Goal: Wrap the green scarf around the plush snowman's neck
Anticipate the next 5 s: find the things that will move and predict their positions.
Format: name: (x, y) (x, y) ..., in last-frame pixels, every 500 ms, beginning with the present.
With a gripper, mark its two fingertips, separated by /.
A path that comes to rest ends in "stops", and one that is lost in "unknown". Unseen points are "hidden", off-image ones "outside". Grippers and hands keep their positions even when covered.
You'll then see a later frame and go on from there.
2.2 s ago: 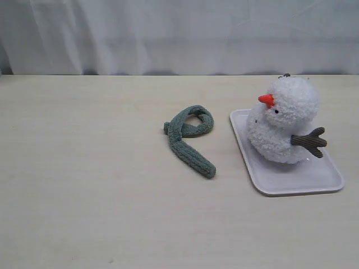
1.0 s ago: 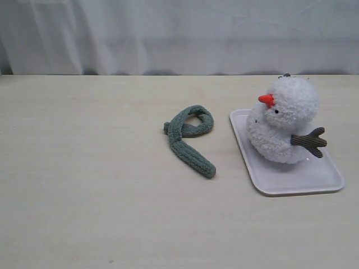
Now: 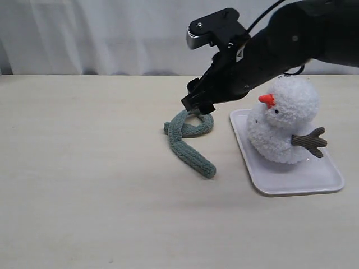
green scarf: (190, 138) (190, 139) (190, 139) (189, 139) (187, 139) (211, 104) (267, 76) (278, 67) (282, 78) (294, 90) (297, 96)
robot's right gripper: (189, 105)/(220, 88) (182, 116)/(208, 103) (200, 122)/(225, 114) (190, 120)/(215, 116) (201, 114)/(203, 114) (211, 63)/(214, 61) outside (295, 17)/(299, 15) (313, 22)/(317, 21) (353, 59)/(356, 58) (339, 84)/(342, 83)

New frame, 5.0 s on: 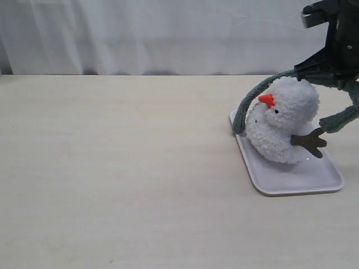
green scarf: (297, 96) (296, 104) (293, 107) (289, 108) (279, 109) (266, 108) (260, 112) (265, 121) stops
white plush snowman: (284, 121) (281, 121) (277, 121) (275, 121) (271, 121) (266, 121) (267, 121) stops
white rectangular tray: (286, 153) (286, 153) (285, 153) (283, 153) (280, 153) (275, 154) stops
robot's right gripper: (339, 84)/(342, 83) (327, 103)/(330, 102) (304, 113)/(313, 110) (304, 107)/(313, 104) (291, 104)/(300, 105) (262, 83)/(269, 87) (278, 94)/(286, 97) (277, 89)/(306, 98) (295, 59)/(321, 62) (295, 58)/(321, 54) (274, 84)/(300, 79)

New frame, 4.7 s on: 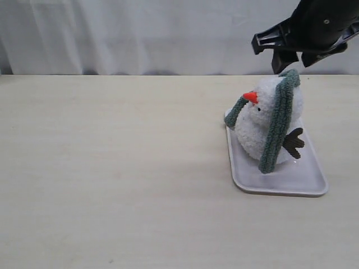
green scarf: (265, 120) (265, 121) (273, 122) (273, 123) (273, 125) (273, 126) (273, 125) (273, 124) stops
robot's right gripper: (273, 69)/(303, 64) (277, 89)/(295, 85) (305, 82)/(308, 81) (321, 100)/(324, 99) (293, 114)/(314, 110) (305, 92)/(336, 83) (311, 149)/(328, 132) (309, 138)/(317, 114) (319, 140)/(312, 113) (298, 130)/(294, 105) (289, 114)/(289, 111)

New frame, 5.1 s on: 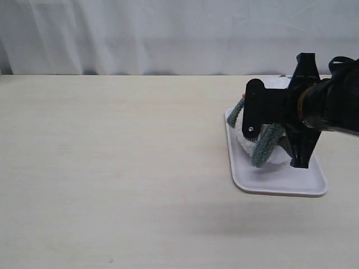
green scarf: (270, 123) (270, 123) (270, 123) (272, 123) (273, 124) (273, 124) (273, 125) (273, 126) (273, 127) (273, 128) (271, 131)
robot's right gripper: (284, 113)/(284, 111) (283, 125)/(283, 123) (272, 142)/(273, 140) (273, 85)/(276, 84) (286, 121)/(288, 121) (279, 132)/(281, 131) (291, 136)/(293, 135) (301, 90)/(303, 89) (301, 88)/(303, 87) (302, 87)/(304, 87) (302, 94)/(304, 94)

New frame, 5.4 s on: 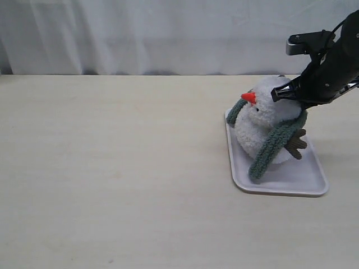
green scarf: (269, 133) (270, 133) (270, 133) (270, 133) (266, 132) (256, 128) (242, 124) (220, 117) (215, 116) stops
white plush snowman: (268, 120) (269, 120) (269, 120) (269, 120) (266, 119) (258, 116) (245, 113) (223, 112) (218, 112) stops
white rectangular tray: (275, 154) (275, 154) (275, 154) (275, 154) (272, 152) (265, 148) (249, 144) (220, 140) (214, 139) stops
robot's right gripper: (297, 107)/(299, 107) (311, 88)/(324, 85) (303, 110)/(341, 106) (223, 189)/(256, 175) (220, 189)/(245, 175) (225, 179)/(242, 172) (238, 183)/(242, 179) (244, 184)/(245, 179) (249, 176)/(249, 172) (249, 179)/(254, 154) (240, 169)/(255, 145)

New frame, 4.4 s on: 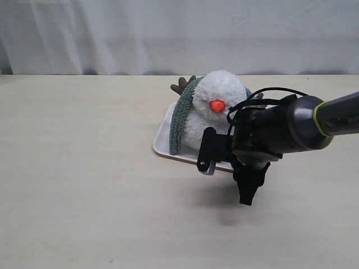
robot's right gripper: (248, 177)/(250, 156) (244, 177)/(256, 152) (260, 134)/(264, 130) (277, 82)/(280, 81) (266, 100)/(268, 101) (243, 123)/(245, 123) (240, 104)/(241, 103) (293, 81)/(295, 80) (260, 51)/(262, 50) (208, 55)/(210, 55) (190, 88)/(192, 87)

